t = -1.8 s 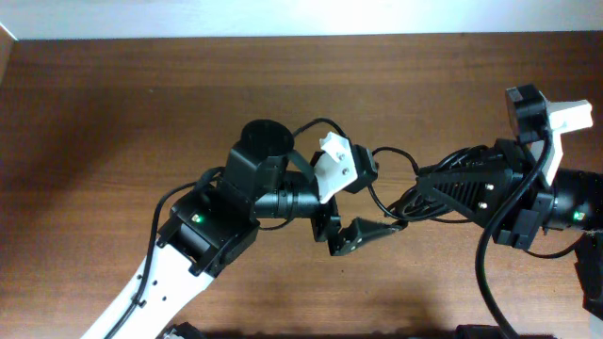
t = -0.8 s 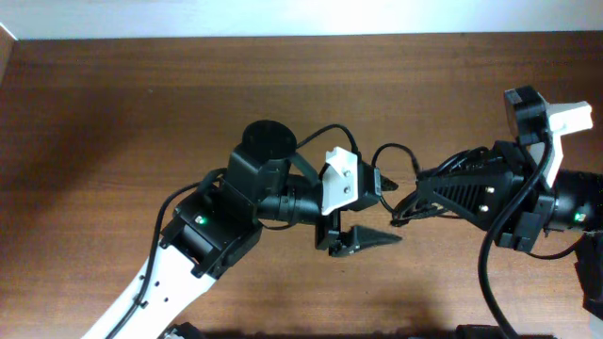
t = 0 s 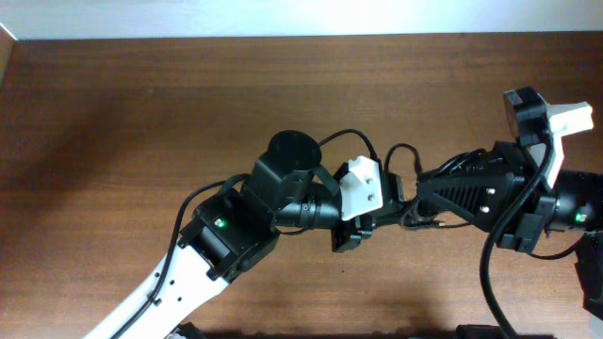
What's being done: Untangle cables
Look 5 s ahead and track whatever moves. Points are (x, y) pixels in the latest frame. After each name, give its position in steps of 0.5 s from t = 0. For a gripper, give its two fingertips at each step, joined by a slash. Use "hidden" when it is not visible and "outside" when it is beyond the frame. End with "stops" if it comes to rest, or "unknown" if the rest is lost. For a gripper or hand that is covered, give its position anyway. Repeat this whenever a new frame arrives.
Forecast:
thick black cable: (438, 186) (422, 152) (384, 124) (382, 137) (417, 151) (431, 149) (433, 150) (433, 149) (431, 144) (420, 132) (403, 116)
thin black cable: (431, 192) (412, 164) (369, 129) (367, 147) (400, 156) (416, 155) (418, 157) (417, 156) (414, 152) (403, 143) (387, 130)
thin black cable: (437, 194) (425, 167) (385, 129) (383, 147) (416, 157) (430, 155) (432, 157) (432, 156) (430, 151) (421, 140) (407, 126)
robot's left gripper: (408, 212)/(409, 215) (378, 159)/(379, 161) (346, 147)/(348, 149) (348, 159)/(350, 161) (387, 174)/(388, 177) (407, 176)/(408, 179) (413, 180)/(414, 183) (408, 174)/(409, 177) (404, 166)/(405, 169) (398, 158)/(400, 161) (373, 139)/(375, 141)
robot's right gripper: (420, 182)/(420, 182) (419, 183)/(419, 183) (415, 193)/(408, 169) (413, 183)/(407, 167) (411, 182)/(408, 162) (407, 182)/(404, 162) (405, 180)/(403, 163) (405, 180)/(403, 162) (404, 177)/(403, 159) (400, 174)/(399, 157) (396, 181)/(394, 164)

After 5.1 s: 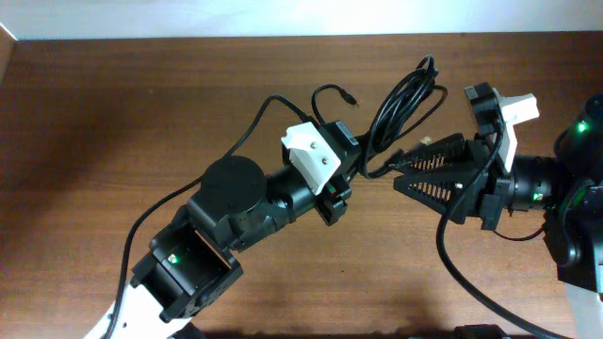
thick black cable: (399, 113) (410, 131) (421, 135) (423, 132) (425, 127) (424, 127) (424, 130) (428, 147) (402, 143) (376, 134) (386, 134)
thin black cable: (383, 128) (394, 141) (404, 143) (407, 140) (410, 137) (410, 136) (410, 141) (411, 159) (386, 152) (360, 145) (369, 145)
thin black cable: (404, 123) (415, 139) (426, 142) (428, 140) (431, 136) (430, 135) (428, 141) (426, 157) (399, 153) (372, 146) (383, 144)
robot's left gripper: (373, 141)/(375, 143) (382, 157)/(383, 159) (393, 158)/(395, 160) (399, 156)/(401, 158) (406, 152)/(408, 155) (408, 152)/(410, 154) (416, 161)/(417, 164) (412, 161)/(413, 164) (382, 163)/(384, 165) (344, 165)/(346, 168) (361, 159)/(363, 162)
robot's right gripper: (396, 181)/(394, 164) (397, 177)/(396, 157) (397, 175)/(396, 155) (398, 171)/(398, 151) (399, 168)/(400, 148) (400, 169)/(400, 149) (386, 186)/(384, 164) (391, 207)/(388, 181) (391, 209)/(388, 182) (394, 218)/(390, 188) (375, 171)/(374, 152)

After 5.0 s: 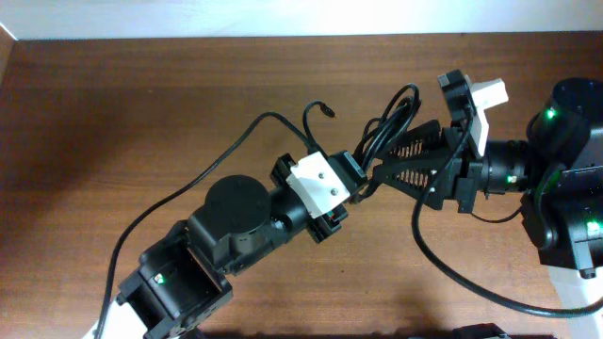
thick black cable: (386, 134) (388, 119) (393, 123) (409, 127) (406, 132) (386, 140) (361, 153) (363, 189) (362, 177) (392, 172) (404, 169)
thin black cable: (369, 145) (371, 133) (376, 137) (394, 138) (392, 147) (371, 154) (345, 169) (344, 194) (348, 186) (379, 183) (394, 182)
thin black cable: (383, 144) (384, 131) (389, 135) (405, 137) (401, 148) (380, 153) (354, 166) (357, 196) (365, 186) (396, 183) (407, 182)
robot's left gripper: (361, 159)/(363, 162) (363, 143)/(364, 145) (369, 149)/(371, 152) (384, 149)/(386, 152) (386, 150)/(387, 153) (346, 163)/(347, 166) (329, 178)/(330, 180) (328, 211)/(329, 214) (340, 193)/(342, 196) (381, 189)/(382, 192) (381, 176)/(390, 192)
robot's right gripper: (375, 171)/(374, 152) (376, 177)/(374, 156) (376, 178)/(373, 156) (378, 182)/(374, 166) (376, 175)/(376, 175) (394, 167)/(394, 167) (431, 142)/(431, 142) (466, 142)/(466, 108) (462, 150)/(467, 104) (422, 179)/(420, 122) (421, 144)/(421, 143)

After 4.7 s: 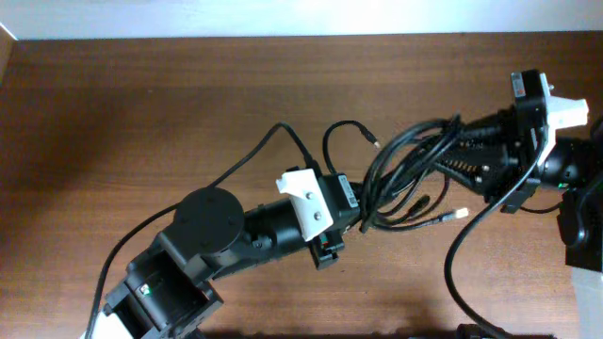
thick black cable: (407, 172) (402, 167) (398, 162) (397, 163) (401, 172) (405, 181) (407, 185) (408, 186) (404, 186) (395, 184) (400, 184)
thin black cable: (394, 184) (395, 181) (395, 179) (398, 181) (403, 190) (409, 200) (410, 204) (409, 205) (404, 203) (391, 197) (397, 199)
thin black cable: (410, 183) (405, 182) (401, 181) (401, 184) (407, 193) (412, 202) (415, 205) (414, 206) (409, 202) (396, 193) (404, 195)
robot's left gripper: (386, 189)/(388, 192) (339, 152)/(374, 196) (287, 152)/(330, 194) (310, 137)/(355, 183) (356, 142)/(390, 191) (383, 150)/(393, 165) (387, 157)/(387, 157) (389, 159)/(389, 159) (389, 162)/(389, 162) (382, 164)/(382, 164) (390, 161)/(390, 161)
robot's right gripper: (421, 153)/(421, 145) (421, 142)/(421, 141) (421, 133)/(421, 133) (421, 170)/(421, 169) (424, 181)/(424, 180) (426, 183)/(427, 183) (430, 182)/(430, 181) (429, 183)/(430, 183) (419, 193)/(436, 177) (417, 188)/(441, 164) (421, 180)/(441, 161)

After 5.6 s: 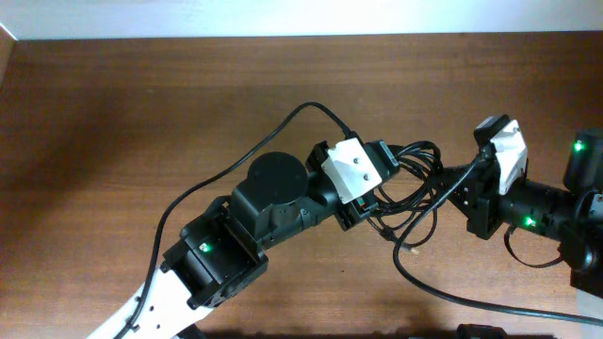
thick black cable: (406, 179) (411, 169) (416, 158) (412, 158) (395, 161) (356, 167) (387, 172) (402, 173) (401, 170) (398, 170) (378, 167)
thin black cable: (400, 198) (394, 186) (388, 175) (366, 168) (341, 171) (338, 202) (379, 205) (390, 202) (388, 194) (394, 199) (371, 207)
thin black cable: (406, 197) (402, 187) (398, 177) (375, 167) (353, 163) (368, 181) (402, 188) (412, 188) (415, 188) (424, 186) (400, 180)
robot's left gripper: (394, 157)/(394, 157) (357, 149)/(357, 149) (336, 156)/(336, 156) (314, 162)/(314, 162) (306, 150)/(306, 150) (330, 148)/(330, 148) (359, 152)/(359, 152) (378, 151)/(378, 151) (379, 151)/(379, 151) (343, 154)/(343, 154) (331, 160)/(331, 160)
robot's right gripper: (433, 176)/(433, 176) (437, 185)/(437, 185) (475, 156)/(475, 156) (528, 156)/(528, 156) (537, 173)/(563, 181) (456, 202)/(514, 176) (423, 224)/(464, 172) (413, 221)/(442, 171) (425, 196)/(425, 195) (436, 174)/(436, 174) (495, 162)/(509, 160)

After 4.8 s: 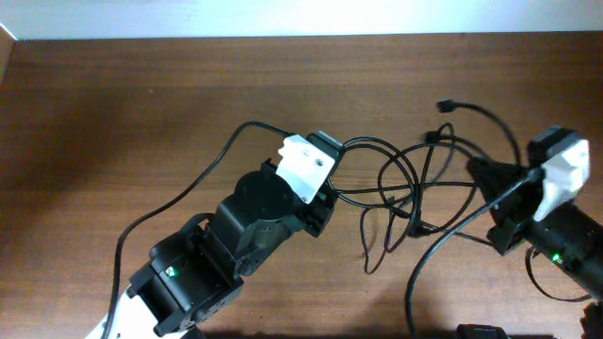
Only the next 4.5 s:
thick black cable: (396, 170) (352, 161) (374, 164) (374, 154) (366, 138) (359, 125) (352, 112) (347, 101) (346, 100) (342, 89)
thin black cable: (400, 204) (327, 210) (361, 215) (361, 220) (345, 223) (336, 212) (328, 202) (321, 193) (319, 192) (313, 194)
thin black cable: (431, 184) (354, 173) (387, 187) (397, 202) (395, 216) (384, 217) (373, 218) (363, 220) (362, 223) (360, 230)
robot's left gripper: (331, 160)/(331, 160) (326, 148)/(326, 148) (357, 140)/(357, 140) (360, 129)/(360, 129) (342, 102)/(342, 102) (310, 81)/(310, 81) (303, 67)/(303, 67) (316, 58)/(316, 58) (321, 61)/(321, 61) (311, 59)/(311, 59)
robot's right gripper: (476, 160)/(477, 160) (505, 163)/(548, 164) (470, 182)/(520, 168) (432, 196)/(467, 173) (421, 204)/(451, 176) (420, 200)/(449, 173) (400, 187)/(419, 160) (364, 203)/(371, 174) (371, 191)/(371, 191) (389, 165)/(408, 147)

